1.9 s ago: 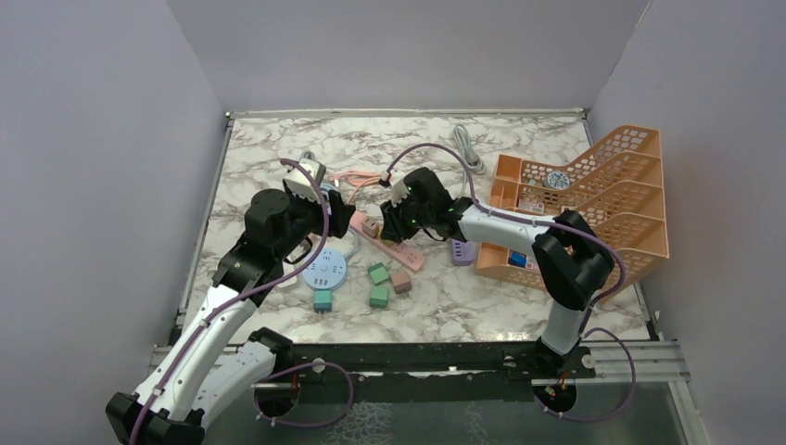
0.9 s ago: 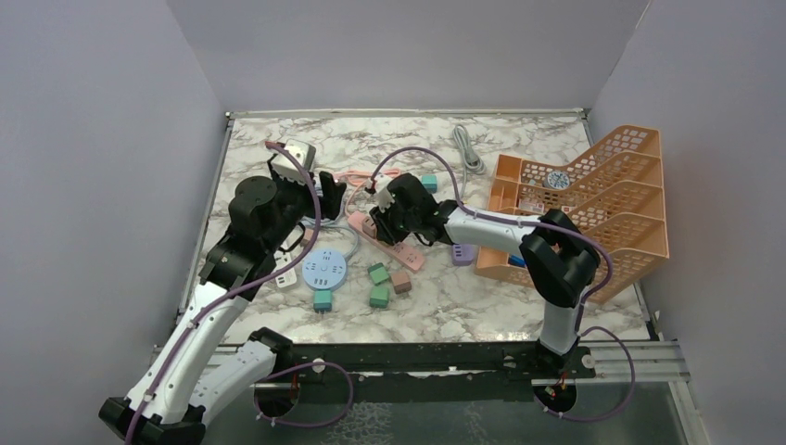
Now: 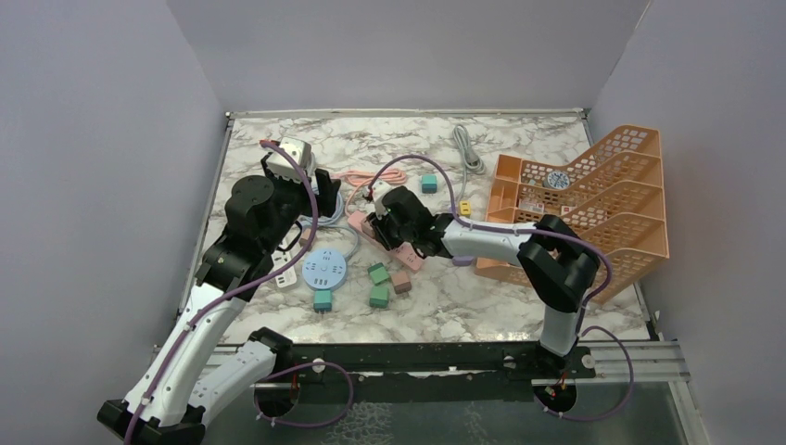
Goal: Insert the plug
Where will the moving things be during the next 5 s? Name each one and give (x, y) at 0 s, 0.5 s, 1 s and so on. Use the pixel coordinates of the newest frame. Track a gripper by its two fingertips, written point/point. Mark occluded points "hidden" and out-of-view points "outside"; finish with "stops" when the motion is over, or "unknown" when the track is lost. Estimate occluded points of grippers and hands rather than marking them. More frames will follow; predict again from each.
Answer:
teal plug: (429, 183) (429, 183) (429, 183) (429, 183) (429, 183) hidden (429, 183) (429, 183) (427, 185) (414, 172) (396, 151)
robot's left gripper: (308, 171)/(338, 179) (310, 171)/(340, 180) (310, 172)/(340, 180) (309, 172)/(340, 180) (309, 168)/(339, 177) (309, 172)/(339, 178) (318, 204)/(347, 203) (322, 203)/(350, 201) (320, 202)/(349, 199) (324, 203)/(352, 200) (366, 186)/(385, 182)
robot's right gripper: (378, 236)/(386, 230) (381, 236)/(392, 228) (384, 241)/(392, 234) (385, 247)/(392, 240) (382, 244)/(397, 233) (396, 195)/(419, 190) (421, 180)/(445, 181) (423, 177)/(444, 177) (421, 185)/(432, 185) (410, 181)/(418, 181) (388, 145)/(392, 144)

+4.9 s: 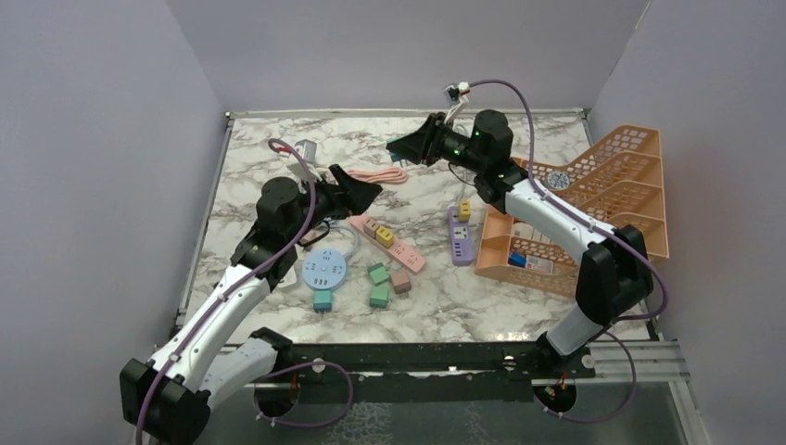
teal plug: (395, 151) (397, 146) (397, 146) (394, 151) (393, 154) (394, 155) (398, 183) (404, 213) (407, 223) stops
robot's left gripper: (360, 188)/(381, 186) (391, 170)/(402, 167) (394, 162)/(401, 162) (394, 160)/(398, 161) (394, 165)/(402, 171) (396, 165)/(400, 168) (396, 191)/(399, 200) (402, 215)/(404, 225) (405, 222)/(407, 232) stops
robot's right gripper: (389, 146)/(394, 144) (388, 142)/(387, 141) (388, 147)/(387, 144) (384, 158)/(383, 156) (385, 160)/(383, 159) (386, 161)/(384, 159) (397, 180)/(398, 161) (413, 209)/(411, 184) (410, 232)/(405, 210) (409, 232)/(407, 217) (405, 233)/(405, 226)

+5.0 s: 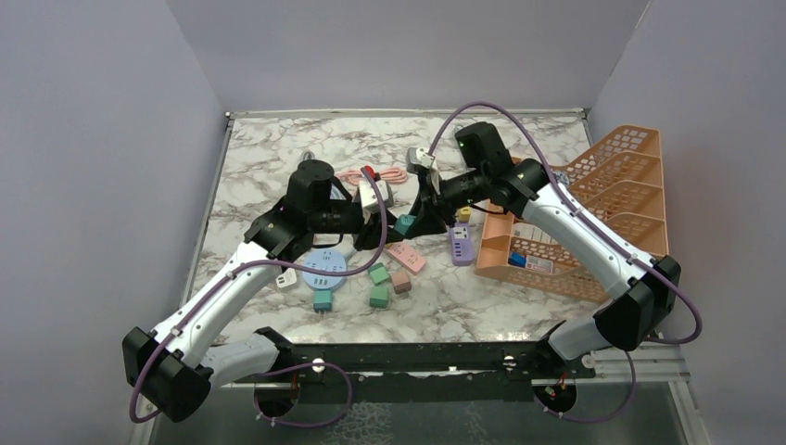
pink power strip: (388, 242) (388, 242) (388, 242) (388, 242) (388, 242) (388, 242) (387, 241) (386, 238) (387, 235) (407, 219) (414, 215)
teal plug: (404, 225) (403, 216) (404, 235) (400, 238) (398, 240) hidden hidden hidden hidden hidden hidden
robot's left gripper: (402, 225)/(404, 235) (364, 193)/(386, 212) (334, 201)/(362, 200) (329, 204)/(357, 202) (328, 204)/(356, 201) (327, 204)/(355, 201) (324, 203)/(352, 200) (321, 202)/(350, 199) (320, 201)/(349, 199) (319, 201)/(349, 198) (326, 205)/(357, 202)
robot's right gripper: (406, 233)/(405, 225) (404, 224)/(407, 217) (407, 242)/(413, 238) (399, 245)/(406, 240) (397, 248)/(404, 243) (397, 249)/(403, 243) (395, 252)/(402, 246) (388, 251)/(395, 246) (391, 245)/(399, 239) (413, 225)/(422, 220) (406, 221)/(427, 213)

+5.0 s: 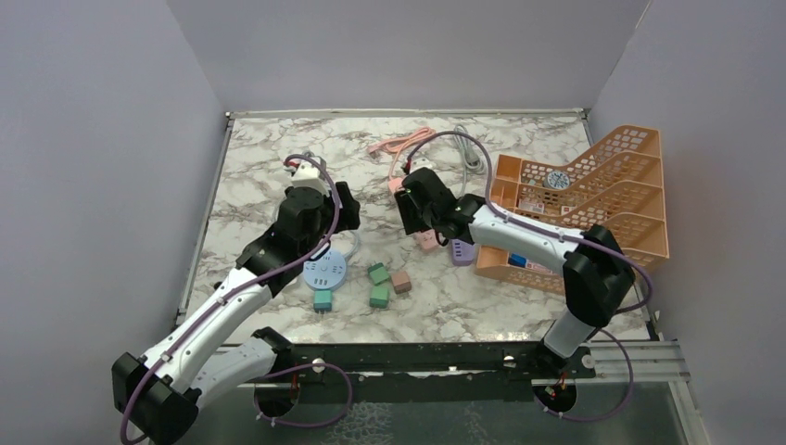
green plug: (378, 274) (378, 274) (378, 274) (380, 274) (387, 264) (397, 248) hidden hidden (418, 220) hidden hidden
robot's left gripper: (327, 205)/(357, 203) (360, 249)/(388, 248) (369, 273)/(394, 266) (368, 281)/(391, 270) (375, 276)/(389, 271) (397, 237)/(410, 229) (411, 222)/(418, 209) (406, 209)/(408, 194) (370, 226)/(390, 216) (323, 224)/(352, 230) (319, 234)/(348, 244)
robot's right gripper: (406, 221)/(427, 213) (422, 241)/(441, 241) (427, 248)/(446, 250) (426, 253)/(444, 254) (425, 257)/(443, 256) (411, 242)/(427, 239) (403, 218)/(415, 215) (396, 201)/(404, 200) (407, 215)/(415, 213) (422, 221)/(432, 217) (426, 231)/(435, 227)

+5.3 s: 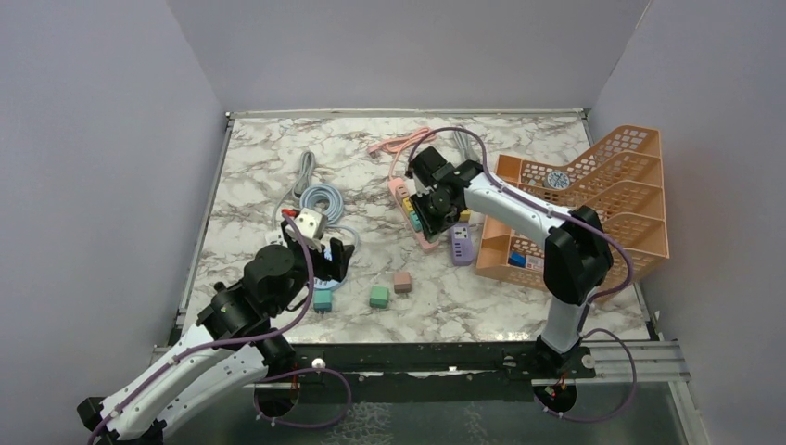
green plug: (379, 296) (379, 296) (379, 296) (379, 296) (379, 296) (379, 296) (379, 296) (379, 296) (379, 296) hidden (399, 245)
robot's left gripper: (325, 234)/(353, 245) (327, 236)/(354, 248) (328, 236)/(355, 248) (328, 236)/(355, 248) (328, 237)/(355, 248) (328, 237)/(355, 248) (328, 236)/(359, 249) (356, 256)/(383, 266) (365, 286)/(393, 292) (373, 298)/(389, 302) (382, 270)/(397, 273)
robot's right gripper: (427, 238)/(436, 233) (425, 239)/(434, 235) (426, 236)/(435, 231) (424, 237)/(433, 233) (424, 237)/(434, 233) (424, 242)/(433, 238) (417, 233)/(440, 225) (424, 248)/(448, 243) (421, 273)/(441, 271) (423, 281)/(442, 280) (413, 280)/(427, 277)

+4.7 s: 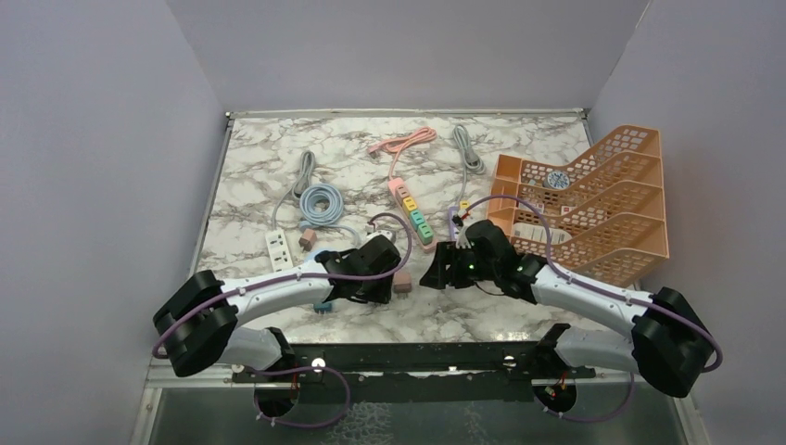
green plug: hidden (399, 245) (404, 210) (402, 202) (401, 193) (405, 213) (411, 240) (415, 242) (414, 242) (371, 231) hidden
robot's left gripper: (375, 293)/(389, 296) (388, 253)/(403, 253) (399, 223)/(410, 216) (401, 212)/(410, 202) (391, 216)/(411, 198) (373, 204)/(403, 215) (400, 242)/(413, 258) (413, 246)/(420, 252) (411, 244)/(416, 248) (363, 235)/(373, 238) (324, 246)/(334, 246)
robot's right gripper: (421, 281)/(438, 280) (407, 271)/(418, 264) (401, 229)/(411, 216) (400, 208)/(408, 201) (398, 199)/(403, 196) (410, 218)/(413, 214) (420, 245)/(418, 238) (420, 250)/(417, 243) (423, 250)/(418, 238) (425, 244)/(436, 240) (426, 255)/(437, 254)

